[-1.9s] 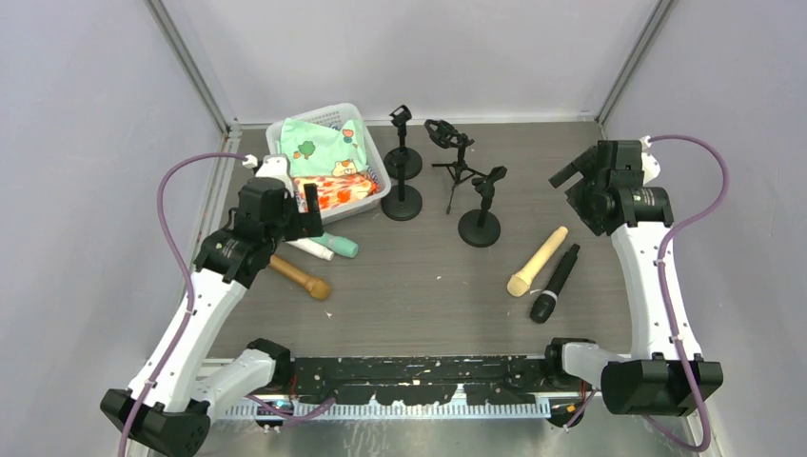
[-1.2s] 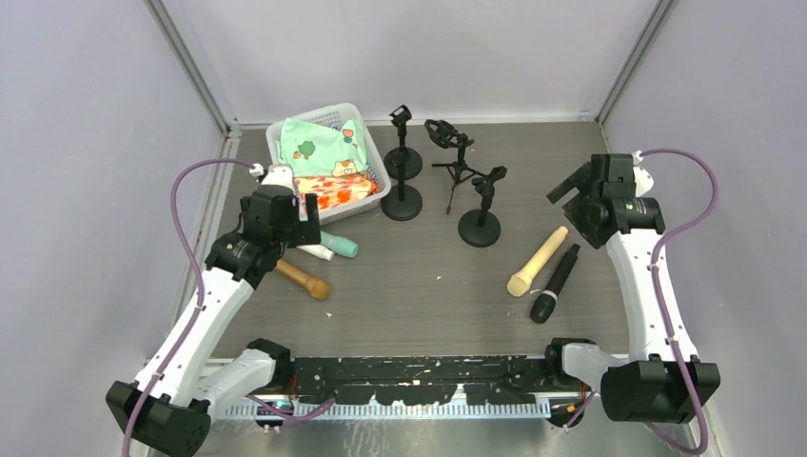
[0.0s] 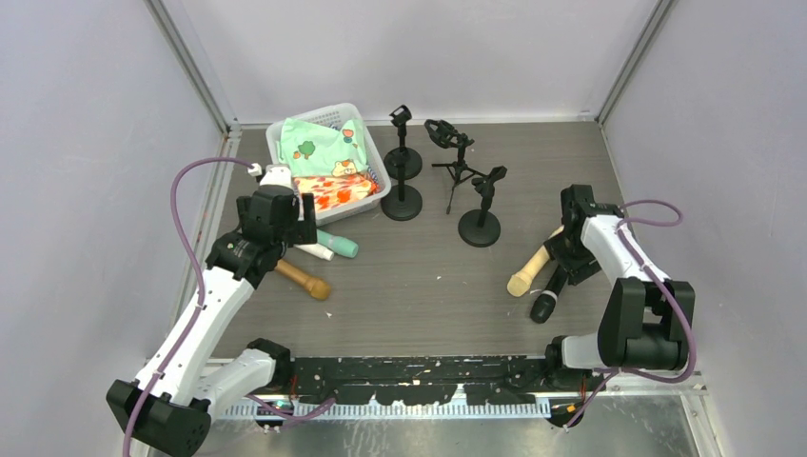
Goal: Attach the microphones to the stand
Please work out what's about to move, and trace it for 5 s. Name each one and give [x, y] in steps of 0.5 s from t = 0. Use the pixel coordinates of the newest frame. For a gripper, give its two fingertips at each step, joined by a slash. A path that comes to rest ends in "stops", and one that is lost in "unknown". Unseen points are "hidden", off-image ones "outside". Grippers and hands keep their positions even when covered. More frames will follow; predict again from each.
black microphone: [555, 285] [556, 285] [555, 280] [575, 265] [582, 217] [495, 164] [441, 129] [420, 128] [409, 141] [406, 148] [399, 149]
cream microphone: [536, 263] [536, 263] [535, 261] [513, 241] stops
robot's left gripper: [263, 228]/[305, 225] [263, 228]/[306, 225] [263, 228]/[306, 225] [263, 228]/[305, 225] [275, 221]/[316, 218] [299, 189]/[339, 190] [334, 171]/[366, 177] [365, 172]/[397, 184] [373, 164]/[403, 172] [386, 167]/[401, 171] [378, 162]/[395, 167]
robot's right gripper: [556, 262]/[572, 283] [557, 274]/[569, 290] [557, 276]/[565, 289] [594, 255]/[600, 267] [593, 203]/[601, 215] [488, 152]/[501, 155] [430, 123]/[442, 124] [414, 117]/[422, 125] [405, 131]/[408, 142] [406, 131]/[408, 143] [431, 146]/[454, 155]

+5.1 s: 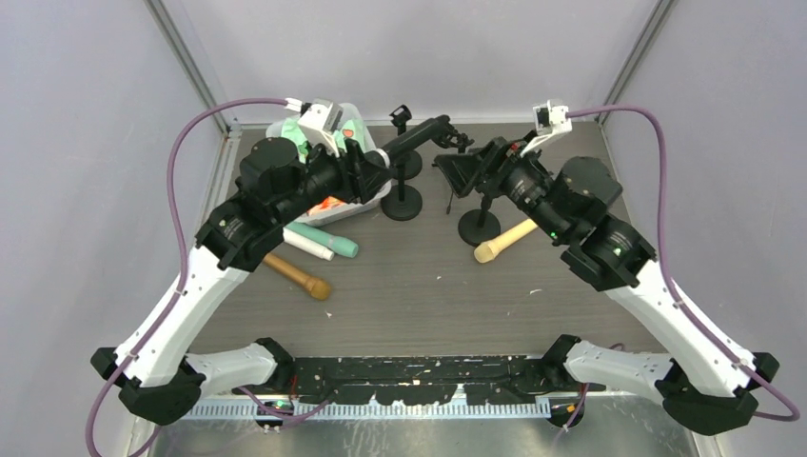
black microphone: [397, 149] [397, 165] [397, 182] [397, 198] [404, 188] [401, 172] [385, 160] [379, 156] [381, 157] [398, 158] [466, 155]
robot's left gripper: [373, 164]/[391, 170] [374, 190]/[391, 197] [375, 200]/[391, 208] [376, 201]/[391, 210] [355, 184]/[388, 205] [346, 177]/[379, 201] [360, 182]/[386, 200] [373, 189]/[383, 197] [376, 192]/[386, 200] [380, 193]/[389, 202] [386, 182]/[413, 202]
robot's right gripper: [439, 157]/[469, 150] [419, 188]/[440, 151] [395, 214]/[401, 174] [390, 203]/[392, 184] [392, 203]/[399, 187] [393, 163]/[406, 158] [368, 161]/[375, 160] [366, 156]/[379, 157] [368, 150]/[382, 150] [366, 149]/[376, 149] [463, 132]/[480, 131]

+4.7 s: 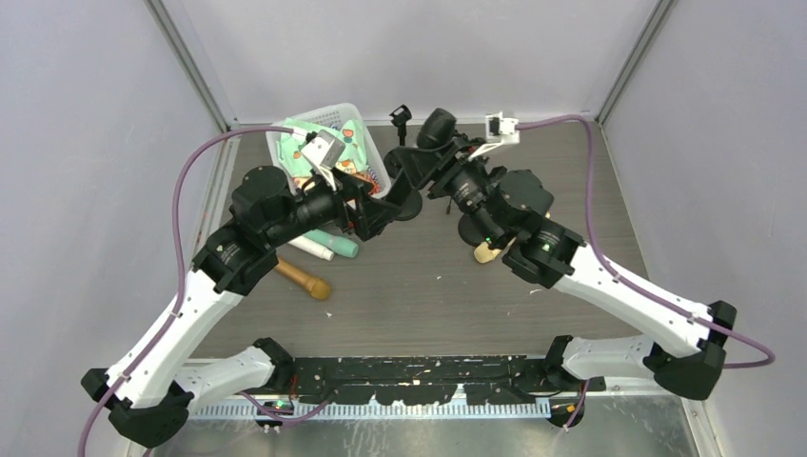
black microphone: [417, 159] [509, 151] [541, 143] [531, 134] [517, 139] [506, 149] [504, 154] [502, 162] [500, 168] stops
robot's left gripper: [375, 186]/[401, 207] [418, 180]/[443, 202] [456, 173]/[480, 200] [468, 167]/[493, 195] [478, 172]/[500, 200] [483, 172]/[502, 194] [490, 181]/[497, 189] stops
robot's right gripper: [401, 147]/[415, 146] [535, 130]/[556, 130] [533, 131]/[552, 127] [518, 125]/[535, 118] [504, 127]/[520, 117] [495, 145]/[509, 134] [496, 150]/[510, 139] [487, 161]/[500, 149] [488, 168]/[499, 156] stops

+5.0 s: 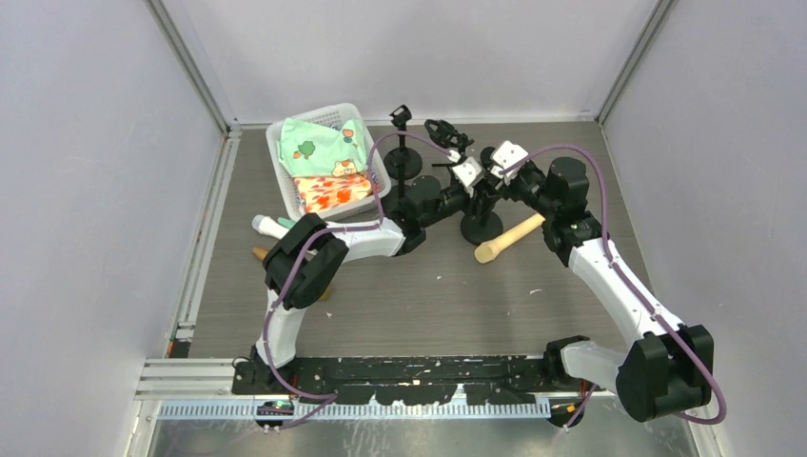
cream microphone: [511, 239] [511, 239] [515, 242] [526, 252] [541, 266] [546, 271] [546, 271] [547, 271] [547, 265] [563, 234] [576, 224]
robot's left gripper: [491, 182]/[500, 192] [489, 179]/[503, 195] [492, 183]/[499, 191] [490, 181]/[502, 194] [484, 175]/[503, 196] [470, 183]/[493, 209] [444, 191]/[471, 216] [421, 201]/[451, 222] [427, 212]/[456, 232] [460, 214]/[486, 232] [478, 203]/[496, 214]
robot's right gripper: [488, 172]/[499, 159] [488, 172]/[499, 159] [488, 176]/[499, 164] [487, 176]/[501, 162] [488, 168]/[515, 149] [556, 184]/[582, 200] [556, 224]/[580, 247] [547, 252]/[568, 274] [552, 260]/[559, 267] [566, 227]/[573, 236] [583, 206]/[591, 215]

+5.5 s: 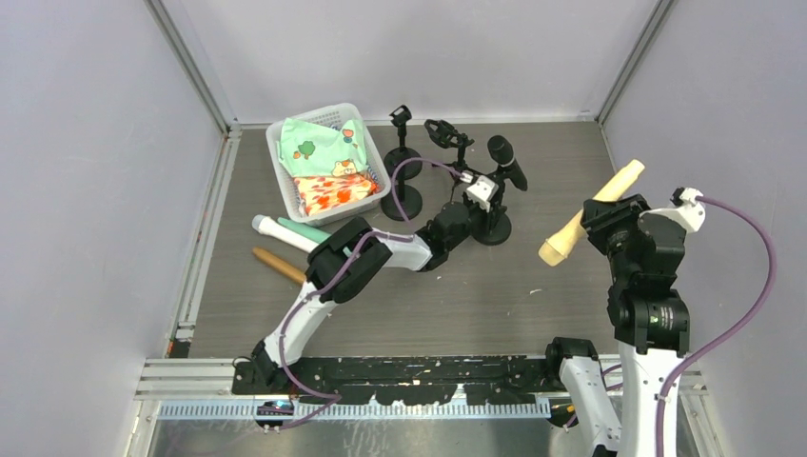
black microphone: [507, 160] [548, 159] [565, 160] stops
cream microphone: [590, 213] [595, 221] [598, 223] [602, 216] [574, 186] [474, 182] [435, 184] [424, 197] [426, 196] [428, 193] [420, 179]
black round-base microphone stand: [493, 210] [526, 208] [540, 208] stops
robot's left gripper: [499, 203]/[506, 207] [538, 197]/[544, 202] [540, 200]/[560, 217] [502, 222]/[527, 245] [466, 225]/[493, 250] [387, 172]/[422, 189] [327, 167]/[366, 194] [375, 182]/[405, 214] [380, 200]/[403, 230] [392, 216]/[400, 227] [389, 207]/[398, 216]
robot's right gripper: [591, 205]/[600, 214] [598, 211]/[607, 220] [599, 214]/[608, 223] [603, 208]/[613, 216] [574, 178]/[585, 181] [459, 178]/[470, 170] [435, 186]/[438, 172] [414, 207]/[411, 194] [414, 205]/[411, 193] [415, 204]/[412, 192] [429, 205]/[441, 170]

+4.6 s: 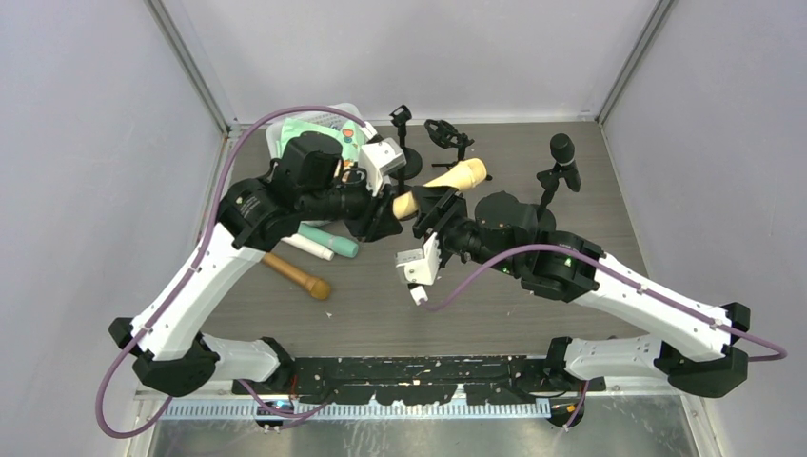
cream microphone: [429, 193] [417, 174] [416, 157] [420, 157] [433, 156] [471, 156] [511, 165] [524, 173] [534, 178] [536, 183] [539, 187]
black round-base microphone stand: [401, 191] [401, 191] [401, 191] [401, 191] [401, 191] [401, 191] [401, 191] [401, 191] [401, 191] [404, 198] [414, 221]
robot's left gripper: [393, 215]/[401, 226] [387, 205]/[396, 213] [393, 192]/[403, 201] [401, 192]/[410, 201] [402, 193]/[411, 202] [388, 174]/[420, 190] [383, 150]/[418, 147] [384, 153]/[416, 144] [392, 161]/[416, 154] [401, 162]/[416, 157] [412, 192]/[428, 189]
robot's right gripper: [416, 207]/[412, 189] [432, 196]/[454, 162] [440, 165]/[474, 160] [424, 142]/[441, 151] [415, 139]/[423, 143] [480, 128]/[492, 132] [507, 152]/[521, 156] [521, 157]/[536, 161] [529, 161]/[543, 166] [531, 166]/[545, 171] [533, 169]/[548, 173]

